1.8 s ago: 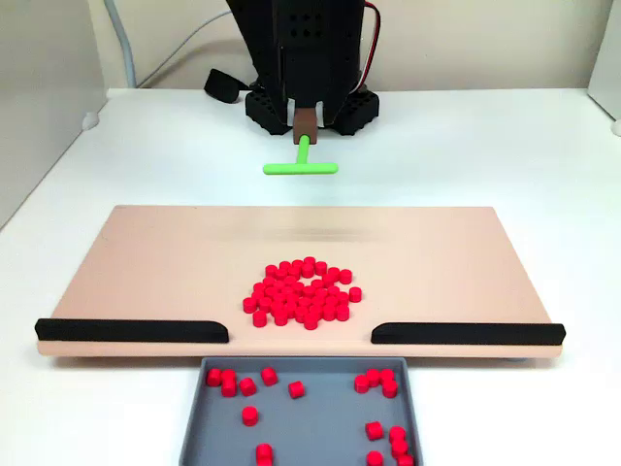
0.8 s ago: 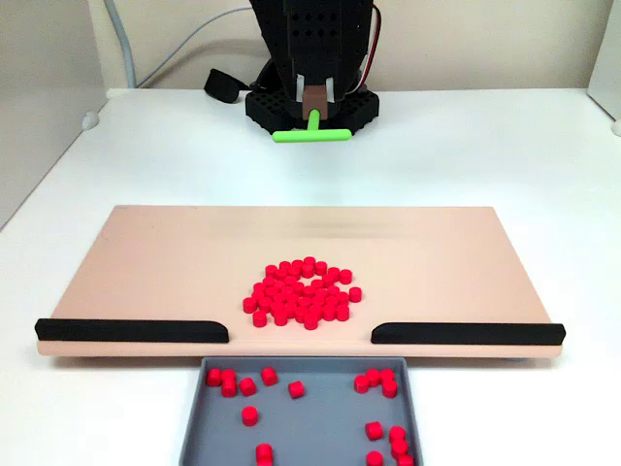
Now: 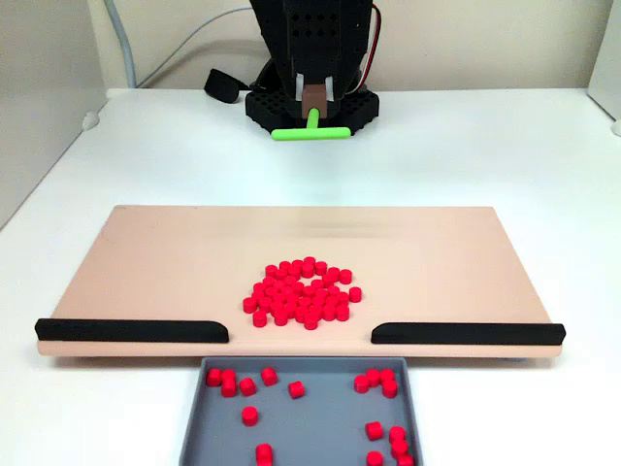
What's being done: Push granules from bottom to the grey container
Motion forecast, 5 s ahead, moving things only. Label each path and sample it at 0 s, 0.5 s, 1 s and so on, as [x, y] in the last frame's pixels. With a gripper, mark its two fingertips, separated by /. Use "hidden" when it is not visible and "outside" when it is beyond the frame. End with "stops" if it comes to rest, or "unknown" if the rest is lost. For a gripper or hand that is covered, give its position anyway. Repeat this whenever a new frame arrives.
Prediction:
green T-shaped pusher with brown handle: [312, 115] [311, 110] [306, 123] [301, 137] [302, 150] [303, 164] [301, 179] [297, 194] [299, 208] [302, 217] [304, 223]
gripper: [327, 105]/[311, 104] [327, 100]/[311, 99] [327, 109]/[311, 108] [314, 121]/[299, 121] [315, 128]/[301, 127] [315, 150]/[302, 149] [312, 161]/[297, 160] [309, 182]/[295, 182] [313, 191]/[300, 191] [315, 202]/[302, 202] [317, 209]/[304, 209]

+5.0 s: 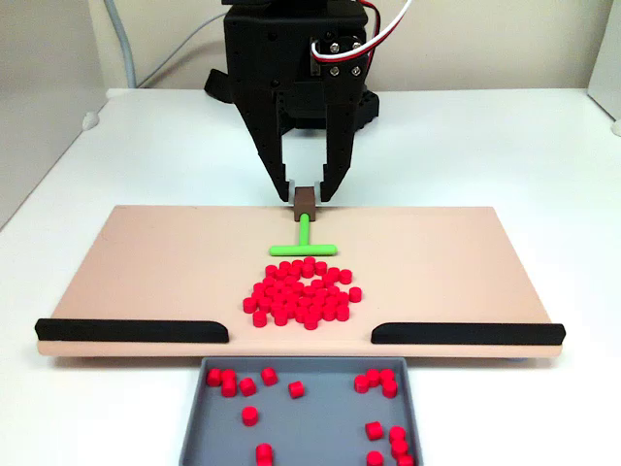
green T-shaped pusher with brown handle: [304, 223] [303, 227] [302, 231] [300, 241] [298, 251] [297, 259] [296, 264] [296, 265] [296, 252] [297, 240] [298, 221]
pile of red granules: [302, 294] [302, 295] [302, 295] [300, 301] [299, 307] [297, 313] [296, 317] stops
gripper: [317, 209]/[304, 209] [315, 211]/[302, 211] [311, 219]/[297, 219] [310, 232]/[295, 232] [309, 244]/[294, 244] [309, 250]/[292, 250] [308, 257]/[293, 256] [310, 259]/[294, 258] [311, 261]/[297, 260] [315, 257]/[300, 256] [315, 205]/[298, 204]

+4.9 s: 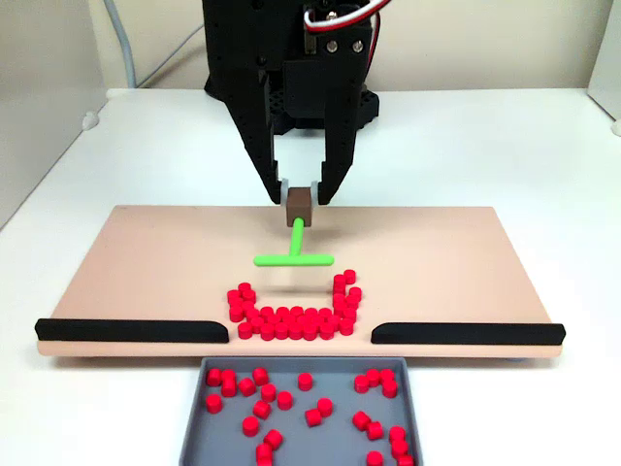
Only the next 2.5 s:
green T-shaped pusher with brown handle: [297, 230] [300, 184] [304, 138] [303, 139] [306, 140] [309, 135]
gripper: [315, 220]/[299, 220] [315, 149]/[300, 149] [316, 125]/[301, 125] [317, 122]/[302, 122] [317, 126]/[304, 126] [322, 122]/[306, 122]

